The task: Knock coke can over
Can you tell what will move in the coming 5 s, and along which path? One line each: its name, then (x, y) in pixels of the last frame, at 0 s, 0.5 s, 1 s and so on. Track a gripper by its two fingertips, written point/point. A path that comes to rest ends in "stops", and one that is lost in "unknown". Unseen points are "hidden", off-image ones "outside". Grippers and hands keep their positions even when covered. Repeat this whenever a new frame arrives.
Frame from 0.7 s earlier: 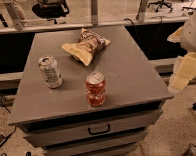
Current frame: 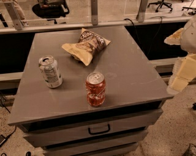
robot gripper: (165, 41)/(170, 92) (142, 44)/(152, 94) (120, 47)/(133, 96) (93, 52)/(107, 100) (78, 57)/(91, 105) (79, 57)/(94, 104) (81, 56)/(100, 102) (85, 57)/(105, 102) (90, 62)/(107, 105) (88, 71)/(104, 109) (86, 81)/(96, 107)

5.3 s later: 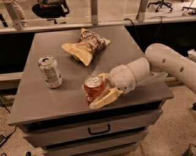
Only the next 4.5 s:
red coke can: (95, 92) (98, 82) (101, 72) (111, 65) (123, 63) (132, 66) (132, 69) (129, 74) (124, 80) (121, 85)
robot gripper: (84, 87)/(92, 107) (87, 78)/(94, 96) (90, 69)/(96, 85) (102, 63)/(108, 79) (115, 60)/(121, 76) (124, 62)/(131, 78) (126, 66)/(132, 81) (124, 71)/(129, 86) (122, 77)/(125, 91) (115, 72)/(124, 100)

